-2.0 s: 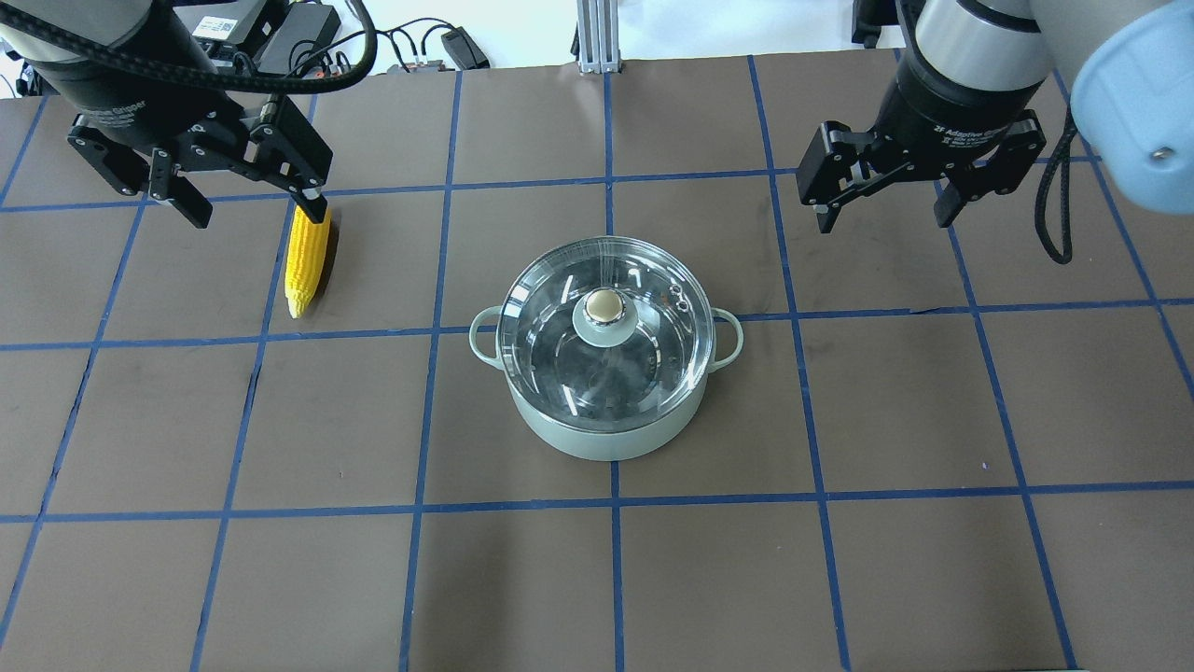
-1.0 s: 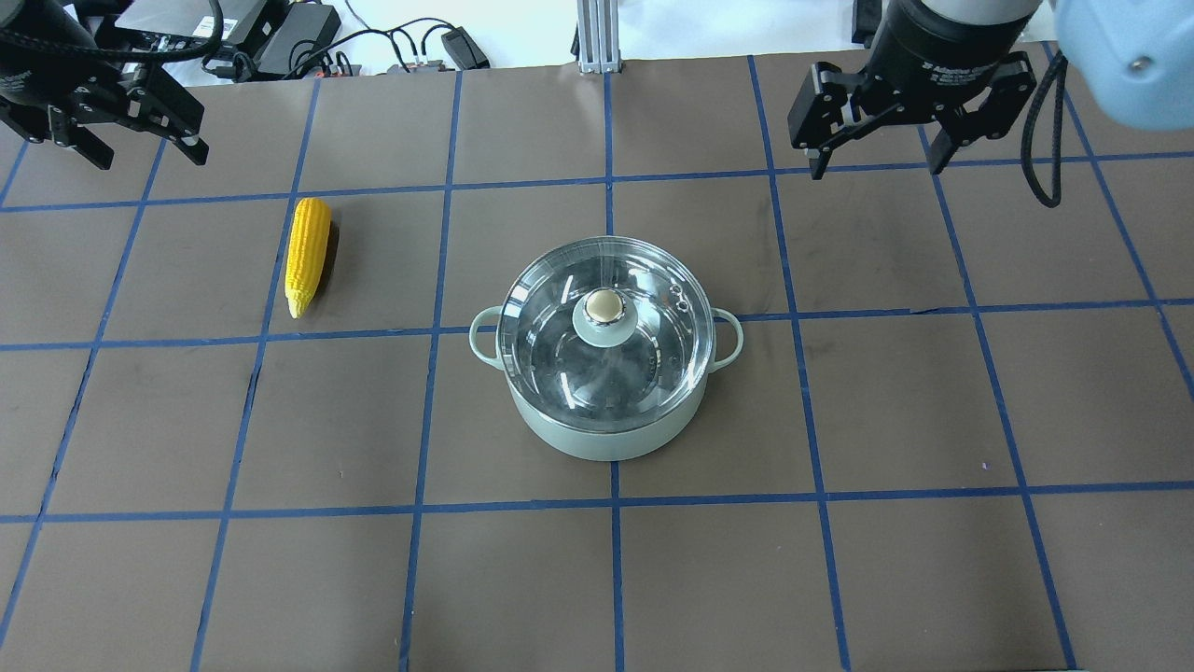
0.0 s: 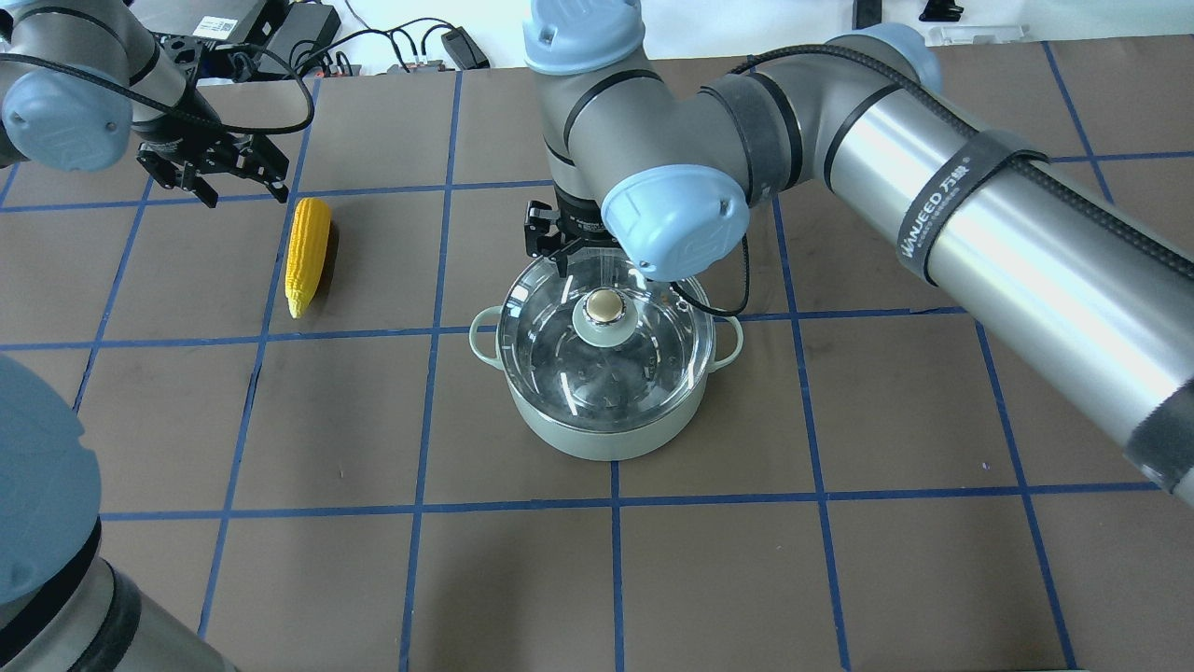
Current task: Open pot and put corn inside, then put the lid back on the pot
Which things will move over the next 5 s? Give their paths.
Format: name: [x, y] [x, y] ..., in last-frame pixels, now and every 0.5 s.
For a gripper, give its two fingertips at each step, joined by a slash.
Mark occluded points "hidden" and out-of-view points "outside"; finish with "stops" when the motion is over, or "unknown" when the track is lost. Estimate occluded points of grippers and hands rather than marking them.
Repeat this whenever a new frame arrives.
yellow corn cob: [306, 256] [305, 256] [303, 257] [303, 257] [309, 243] [316, 223] [368, 210] [457, 226] [542, 248] [582, 286] [602, 324]
glass pot lid with knob: [606, 332] [606, 332] [606, 332] [606, 332] [606, 332] [626, 296] [768, 244] [846, 244] [903, 255] [907, 269] [906, 271]
robot's left gripper: [217, 202]/[282, 197] [252, 235]/[312, 229] [273, 259]/[328, 251] [287, 262]/[323, 255] [300, 248]/[329, 242] [311, 219]/[335, 215] [360, 206]/[386, 200] [464, 204]/[491, 198] [532, 231]/[561, 227] [570, 267]/[598, 263] [590, 309]/[617, 307]
robot's right gripper: [569, 271]/[649, 276] [565, 287]/[643, 292] [575, 300]/[646, 305] [577, 305]/[634, 310] [584, 307]/[626, 311] [599, 271]/[643, 275] [745, 205]/[798, 209] [869, 183]/[926, 185] [884, 216]/[942, 217] [886, 229]/[945, 230] [886, 230]/[945, 231]

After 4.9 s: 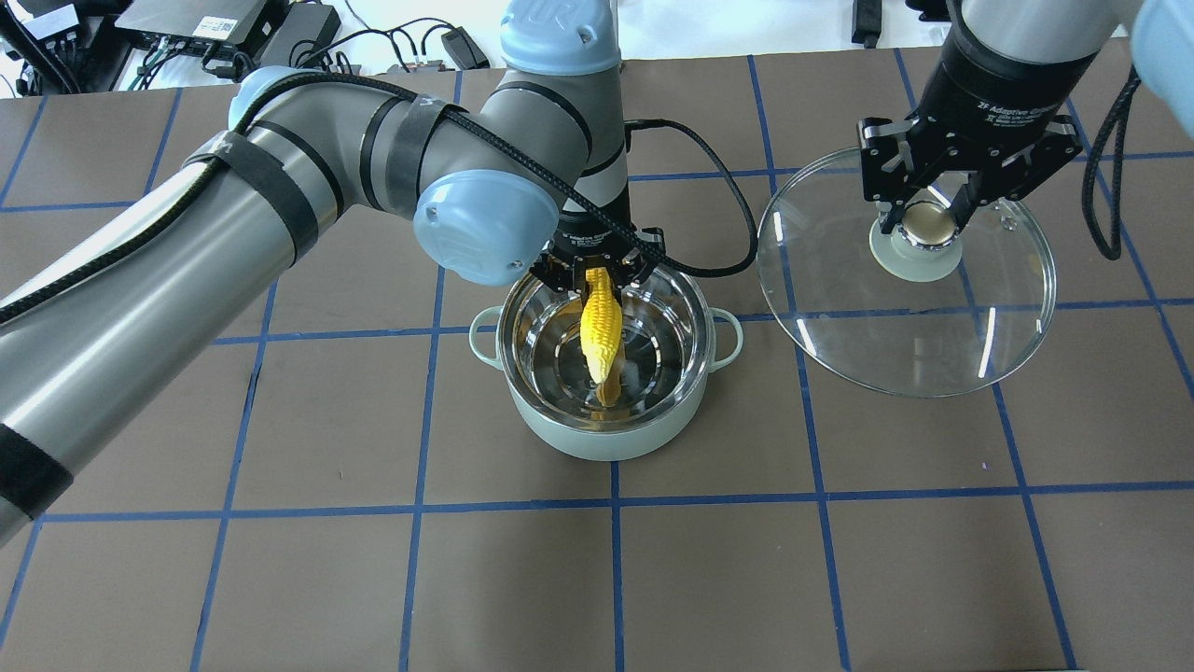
yellow corn cob: [601, 321] [604, 333] [608, 345] stops
glass pot lid with knob: [907, 271] [905, 272] [903, 272] [889, 271] [700, 290] [651, 304] [631, 316] [613, 327] stops
robot's left gripper: [589, 304]/[616, 301] [586, 312]/[619, 310] [554, 307]/[635, 301] [431, 244]/[516, 236] [272, 177]/[361, 169] [205, 147]/[304, 136] [194, 138]/[295, 127] stops
robot's right gripper: [886, 230]/[945, 231] [885, 232]/[943, 232] [884, 232]/[942, 232] [874, 232]/[932, 232] [682, 251]/[730, 252] [603, 271]/[647, 274] [599, 285]/[641, 287] [593, 299]/[635, 301] [589, 302]/[631, 304] stops

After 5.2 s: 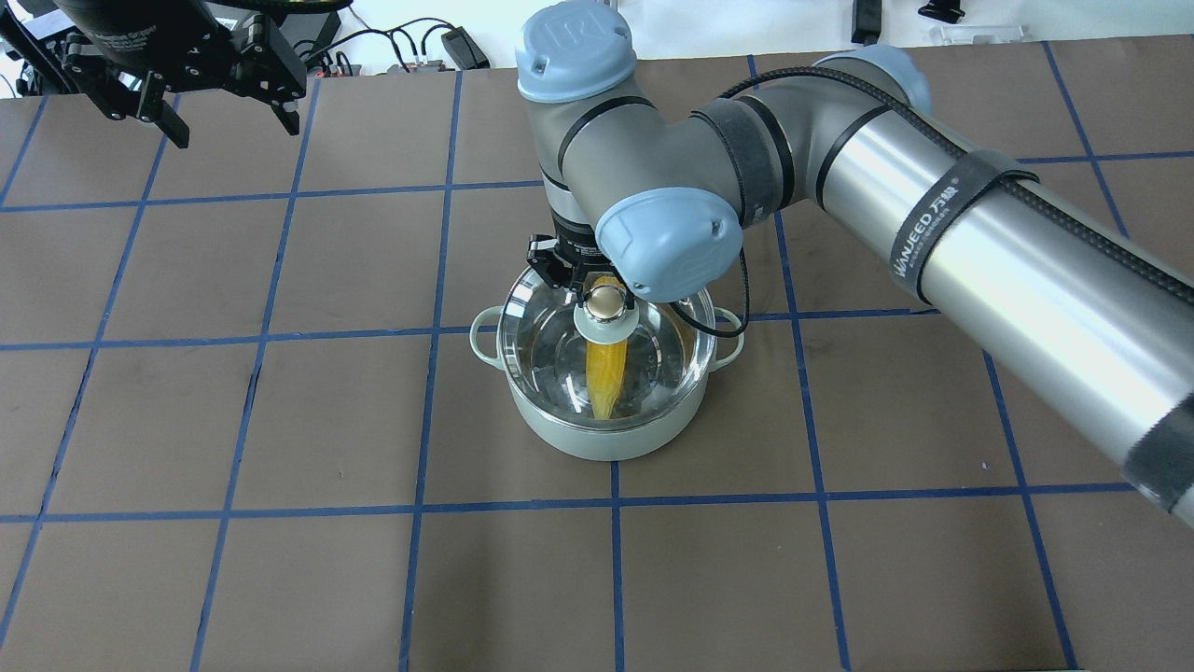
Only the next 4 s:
robot's right gripper: [587, 305]/[629, 307] [586, 302]/[627, 304] [584, 299]/[627, 301] [565, 290]/[645, 293] [600, 263]/[694, 268] [679, 243]/[784, 245] [853, 201]/[966, 201] [856, 210]/[968, 211] [854, 212]/[965, 213]

